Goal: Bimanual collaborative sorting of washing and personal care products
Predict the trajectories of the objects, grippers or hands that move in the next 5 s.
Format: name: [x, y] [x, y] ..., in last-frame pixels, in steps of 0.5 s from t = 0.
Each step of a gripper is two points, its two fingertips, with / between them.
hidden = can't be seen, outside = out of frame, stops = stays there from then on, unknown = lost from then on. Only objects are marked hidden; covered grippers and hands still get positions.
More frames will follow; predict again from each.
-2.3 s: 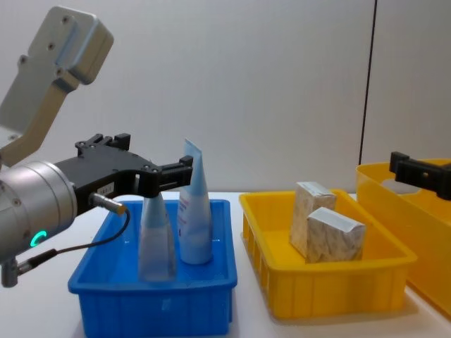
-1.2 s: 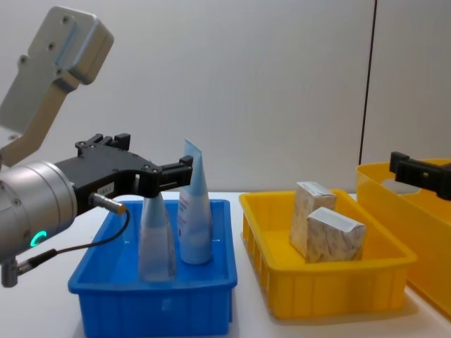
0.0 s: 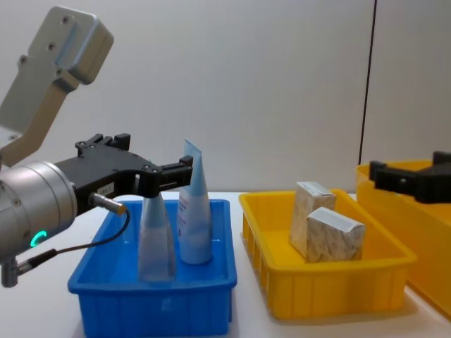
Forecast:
right gripper: [373, 172]/[435, 159] [344, 198]/[400, 181] [322, 211]/[376, 194] [310, 224]/[360, 207] [308, 232]/[354, 215] [312, 232]/[350, 218] [318, 231]/[344, 221] stops

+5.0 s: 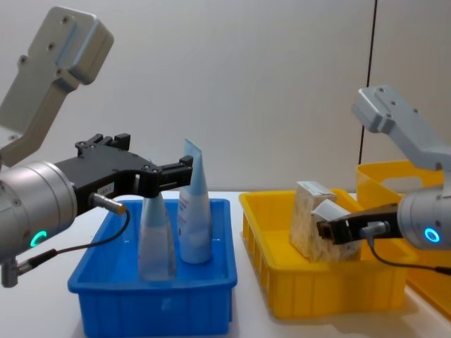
white marbled soap box: [335, 247] [335, 247] [335, 247] [336, 244] [333, 184] [360, 116] [393, 60] [428, 78] [445, 103] hidden hidden
right gripper: [320, 230]/[343, 221] [320, 230]/[343, 221] [320, 230]/[343, 221] [321, 225]/[345, 217] [321, 163]/[346, 156] [351, 93]/[377, 86] [387, 36]/[413, 31] [424, 53]/[442, 48] [445, 77]/[450, 72] outside outside

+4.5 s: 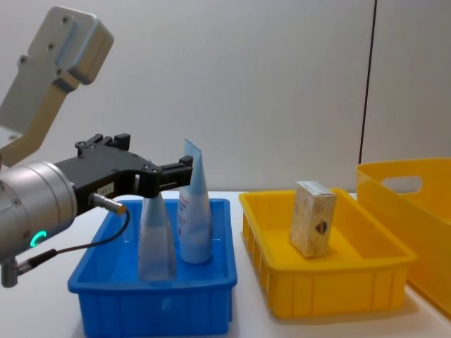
left gripper: [125, 140]/[189, 166] [125, 140]/[189, 166] [125, 140]/[189, 166] [125, 140]/[189, 166] [125, 140]/[189, 166] [125, 140]/[189, 166] [125, 140]/[189, 166] [125, 140]/[189, 166] [125, 140]/[189, 166] [126, 144]/[190, 169] [128, 164]/[191, 191]

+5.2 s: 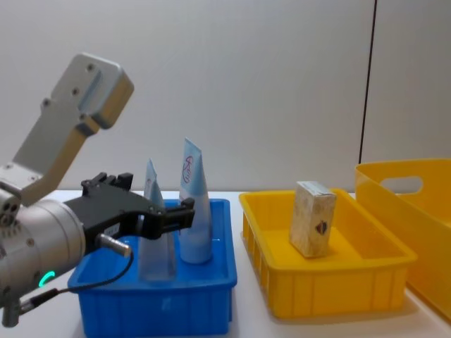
light blue facial cleanser tube: [156, 234] [156, 234] [156, 234] [156, 234] [157, 233] [160, 232] [163, 232] [165, 231] [163, 228] [158, 201] [154, 147]
left gripper: [128, 180]/[190, 208] [111, 193]/[173, 223] [121, 190]/[183, 218] [133, 186]/[191, 211] [142, 184]/[192, 205] [149, 187]/[186, 201] [156, 190]/[179, 198] [161, 192]/[175, 196] [160, 188]/[174, 192] [158, 161]/[172, 166] [156, 107]/[170, 112]

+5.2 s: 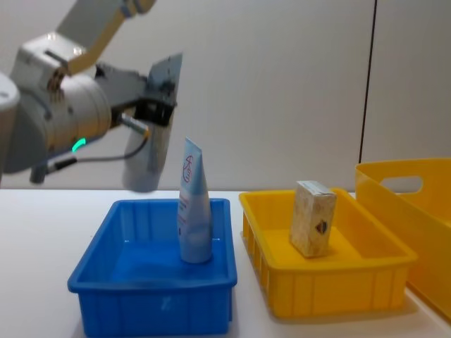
light blue facial cleanser tube: [153, 125] [162, 25] [190, 2] [206, 3] [222, 4] [238, 6] [248, 8] [257, 11] [266, 14] [274, 16] [280, 17]
right gripper: outside outside outside outside outside [323, 94]/[365, 58] [303, 90]/[345, 53] [283, 86]/[326, 48] [279, 78]/[323, 41] [276, 70]/[320, 34] [270, 67]/[315, 33]

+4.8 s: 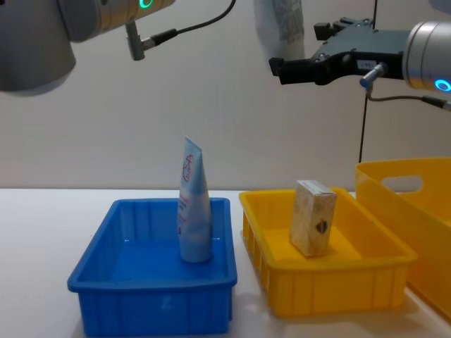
light blue facial cleanser tube: [279, 17] [281, 16] [283, 15] [284, 14] [286, 13] [286, 13] [319, 12] [373, 10] [420, 31] [439, 59] [447, 79]
right gripper: [273, 66]/[317, 31] [267, 68]/[311, 35] [264, 64]/[307, 35] [267, 61]/[297, 40] [268, 60]/[294, 42] [268, 59]/[294, 42] [300, 57]/[326, 39] [352, 52]/[378, 36] [405, 84]/[432, 68] [439, 118]/[448, 103] outside

